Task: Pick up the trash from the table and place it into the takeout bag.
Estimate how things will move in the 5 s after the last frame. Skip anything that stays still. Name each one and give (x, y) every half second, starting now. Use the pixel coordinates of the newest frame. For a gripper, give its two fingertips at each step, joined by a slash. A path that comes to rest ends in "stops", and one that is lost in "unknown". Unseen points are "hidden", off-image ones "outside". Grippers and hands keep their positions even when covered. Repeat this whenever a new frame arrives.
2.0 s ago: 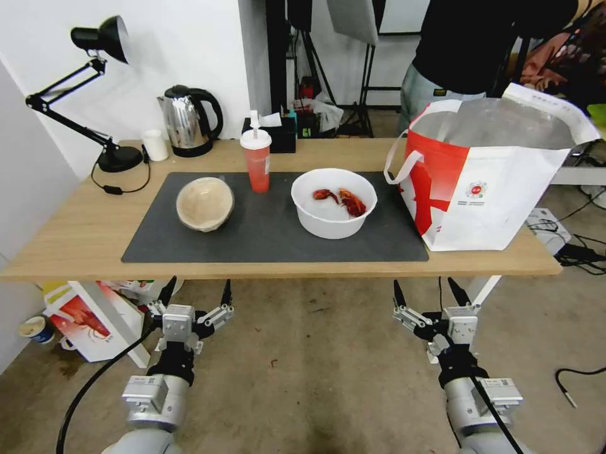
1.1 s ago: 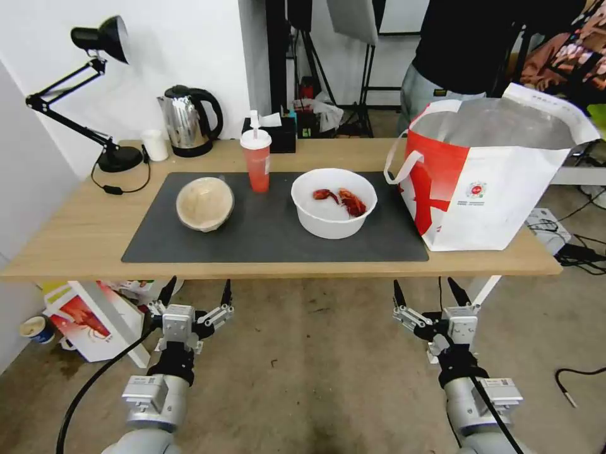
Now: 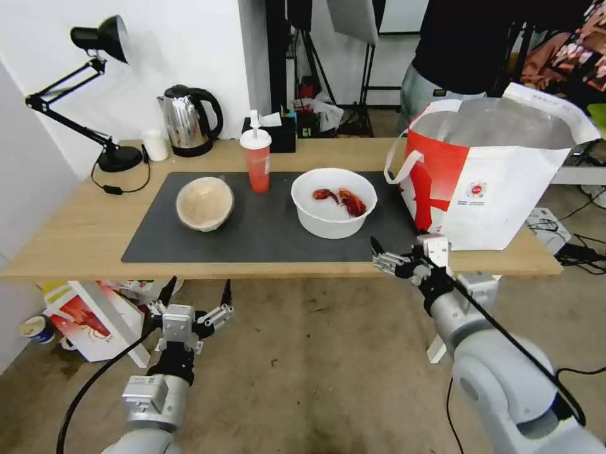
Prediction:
right gripper: (371, 236)/(419, 230) (367, 223)/(413, 215) (360, 180)/(412, 149) (331, 168)/(375, 133) (308, 166)/(342, 128) (302, 168)/(326, 128) (310, 181)/(322, 139) (322, 199)/(321, 156) (350, 236)/(335, 197) (342, 249)/(331, 209) (316, 224)/(317, 188)

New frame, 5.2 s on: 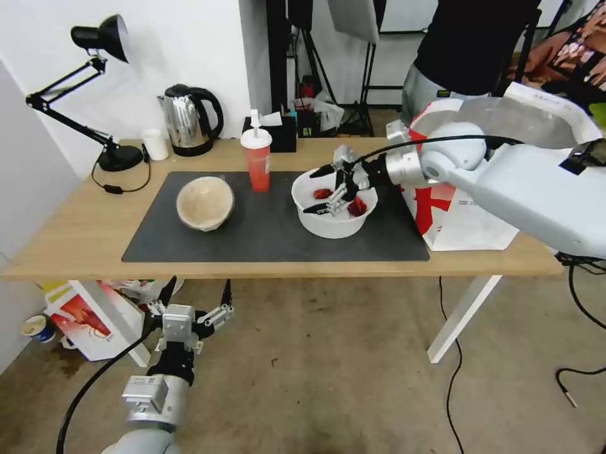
right gripper: (303, 211)/(310, 176) (298, 202)/(317, 173) (301, 211)/(321, 182) (301, 218)/(322, 189) (298, 220)/(320, 192) (293, 223)/(313, 195) (287, 226)/(309, 198) (290, 234)/(310, 206) (294, 235)/(314, 207) (297, 237)/(317, 208) (301, 239)/(317, 212)

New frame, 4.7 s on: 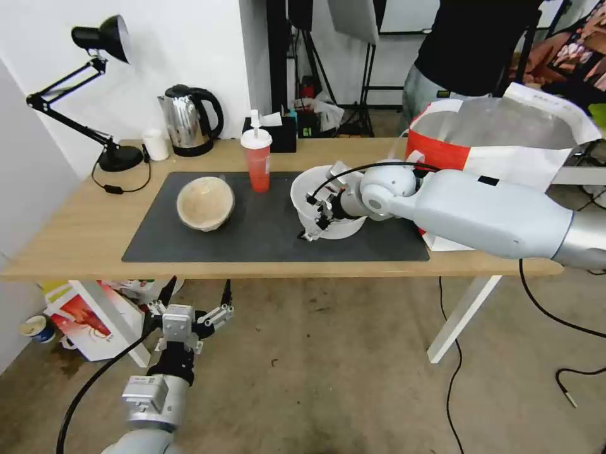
white plastic bowl with crayfish scraps: (332, 201) (329, 196) (335, 197) (343, 196) (343, 195) (345, 183) (351, 150) (353, 103) (366, 88) (389, 79) (416, 75)
right gripper: (297, 237)/(317, 209) (303, 239)/(317, 215) (306, 224)/(312, 211) (314, 216)/(316, 214) (313, 214)/(315, 212) (314, 201)/(316, 199) (316, 165)/(318, 163) (314, 116)/(316, 114) (325, 100)/(327, 98) (347, 92)/(349, 90) (374, 84)/(376, 82)

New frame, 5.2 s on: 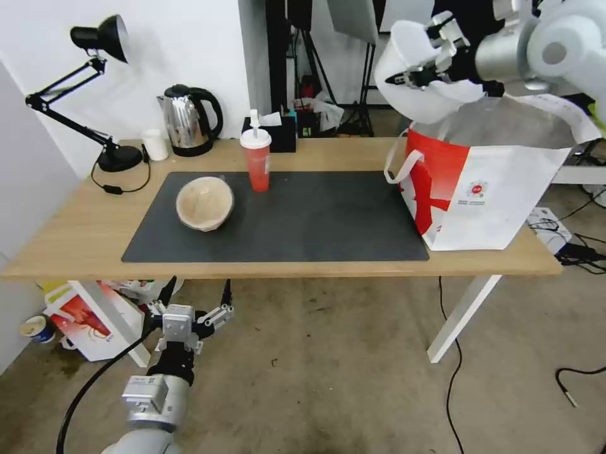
white plastic bowl with crayfish scraps: (427, 73) (458, 89) (477, 101) (469, 119) (454, 138) (457, 155) (458, 166) (458, 166) (458, 166) (458, 166) hidden
right gripper: (384, 81)/(386, 79) (416, 94)/(418, 92) (436, 106)/(438, 104) (442, 109)/(448, 106) (445, 111)/(457, 105) (438, 108)/(465, 100) (434, 107)/(470, 97) (433, 104)/(464, 93) (433, 78)/(444, 66) (432, 32)/(454, 38) (410, 70)/(482, 69)

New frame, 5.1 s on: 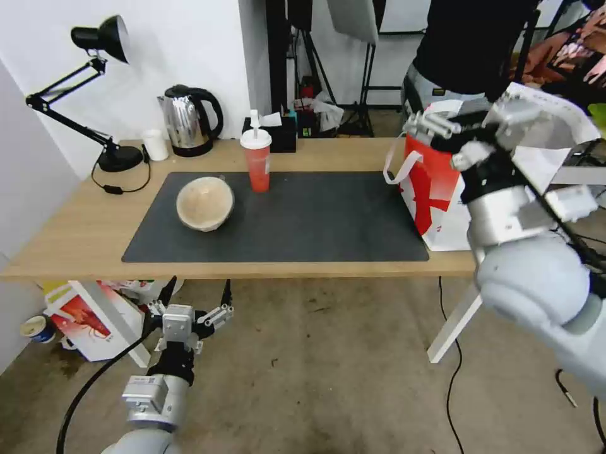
right gripper: (405, 78)/(488, 76) (394, 141)/(464, 128) (376, 192)/(442, 178) (375, 222)/(439, 211) (378, 246)/(440, 239) (382, 270)/(441, 267) (385, 275)/(443, 273) (387, 281)/(445, 279) stops

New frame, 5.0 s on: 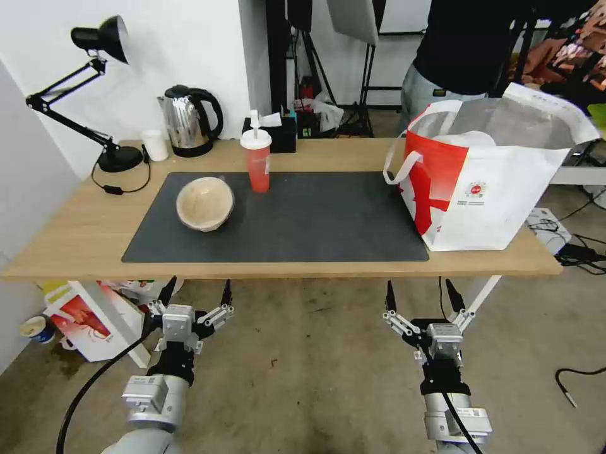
right gripper: (389, 280)/(447, 278) (386, 271)/(444, 269) (319, 200)/(371, 175) (271, 179)/(314, 155) (270, 183)/(310, 162) (269, 183)/(305, 164) (263, 164)/(296, 145) (260, 157)/(289, 138) (253, 155)/(280, 136) (247, 154)/(273, 135) (246, 152)/(272, 134)

